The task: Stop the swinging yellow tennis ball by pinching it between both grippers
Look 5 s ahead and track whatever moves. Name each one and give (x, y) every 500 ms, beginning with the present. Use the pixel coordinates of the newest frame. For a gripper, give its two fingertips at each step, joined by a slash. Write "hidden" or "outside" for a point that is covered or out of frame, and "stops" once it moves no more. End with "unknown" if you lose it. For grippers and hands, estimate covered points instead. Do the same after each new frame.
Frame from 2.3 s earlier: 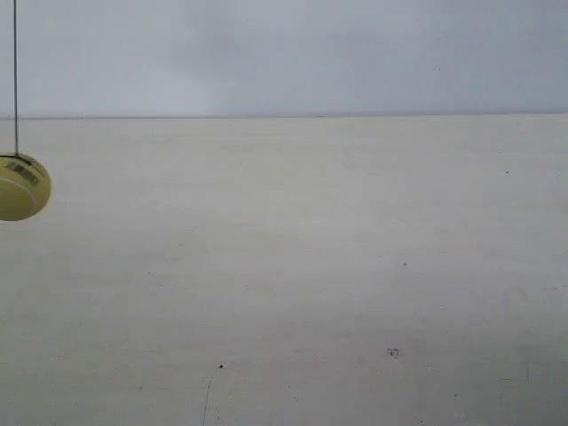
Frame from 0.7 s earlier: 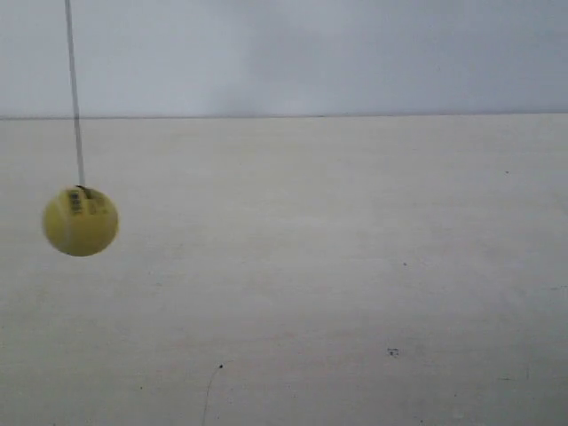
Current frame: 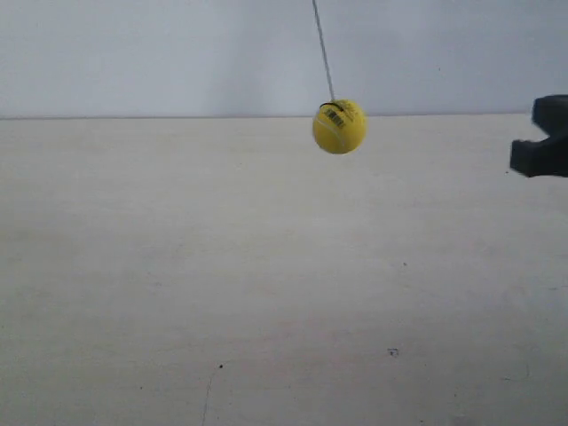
yellow tennis ball: (339, 126) (157, 195) (208, 187) (273, 188) (323, 190) (312, 192) (301, 195) (223, 215) (261, 192) (224, 195) (247, 198)
robot's left gripper: outside (22, 130)/(27, 131) (52, 151)/(56, 152) (118, 179)/(121, 182) (138, 195)/(140, 197) (155, 219)/(157, 222) (156, 215)/(158, 217) (163, 218)/(164, 220) (167, 220)/(168, 222) (170, 216)/(171, 219) (170, 209)/(171, 211)
robot's right gripper: (546, 101)/(546, 101) (477, 132)/(477, 132) (414, 169)/(414, 169) (383, 186)/(383, 186) (363, 181)/(363, 181) (351, 195)/(351, 195) (344, 196)/(344, 196) (343, 196)/(343, 196) (343, 197)/(343, 197) (337, 186)/(337, 186) (323, 192)/(323, 192)

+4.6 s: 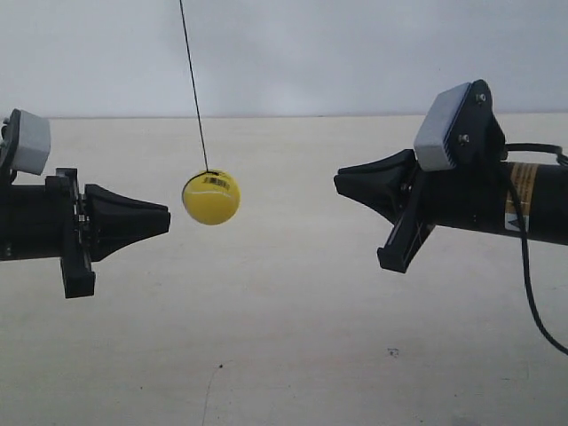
yellow tennis ball: (211, 197) (257, 199) (206, 240) (235, 193) (233, 226) (199, 198) (222, 225) (222, 211) (212, 215) (225, 229) (224, 222)
robot's left gripper: (170, 216)/(171, 219) (171, 202)/(172, 205) (185, 211)/(186, 214) (186, 219)/(186, 222) (186, 218)/(186, 221) (192, 221)/(192, 224) (192, 221)/(193, 224) (195, 225)/(196, 228) (202, 232)/(202, 235) (191, 223)/(191, 226) (188, 219)/(188, 222)
robot's right gripper: (336, 181)/(336, 181) (321, 194)/(321, 194) (308, 196)/(308, 196) (305, 207)/(305, 207) (264, 228)/(264, 228) (256, 227)/(256, 227) (254, 222)/(254, 222) (252, 217)/(252, 217) (252, 217)/(252, 217) (255, 220)/(255, 220) (256, 219)/(256, 219)

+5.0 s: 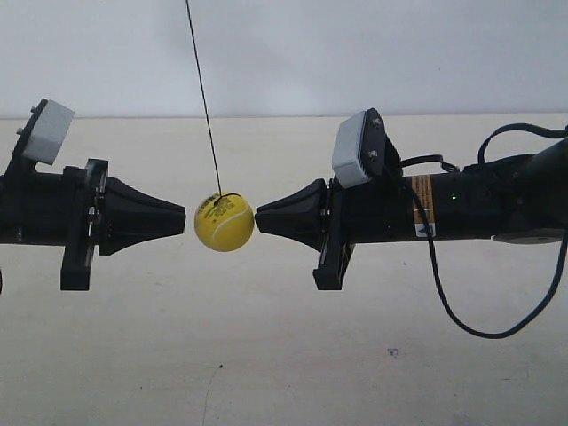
robot's left gripper: (188, 219)/(188, 222) (188, 217)/(188, 220) (191, 218)/(191, 221) (191, 218)/(191, 220) (191, 218)/(191, 220) (191, 218)/(191, 220) (191, 218)/(191, 220) (190, 218)/(191, 221) (190, 219)/(191, 222) (162, 206)/(162, 208) (47, 112)/(50, 115)
robot's right gripper: (256, 219)/(256, 219) (255, 216)/(255, 216) (255, 215)/(255, 215) (247, 226)/(247, 226) (247, 230)/(247, 230) (247, 230)/(247, 230) (247, 230)/(247, 230) (248, 231)/(248, 231) (249, 232)/(249, 232) (283, 205)/(283, 205) (348, 83)/(348, 83)

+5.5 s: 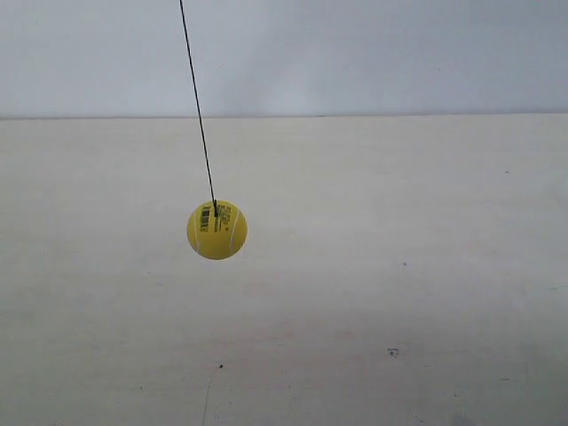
yellow tennis ball: (217, 230) (218, 232) (218, 231) (217, 231) (217, 235) (214, 234) (220, 228) (219, 240) (215, 240) (217, 244) (212, 236)

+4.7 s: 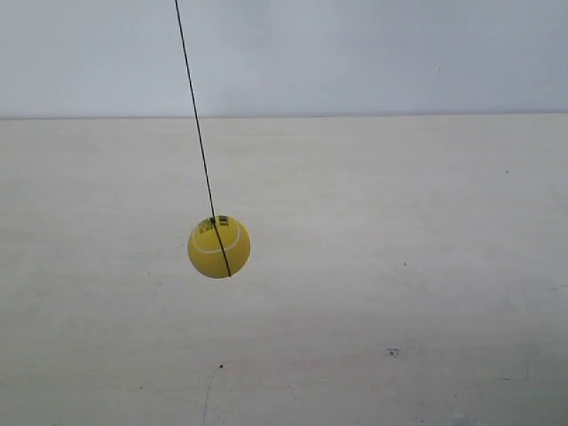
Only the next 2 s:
yellow tennis ball: (218, 247) (208, 244) (212, 238) (231, 247) (238, 300)

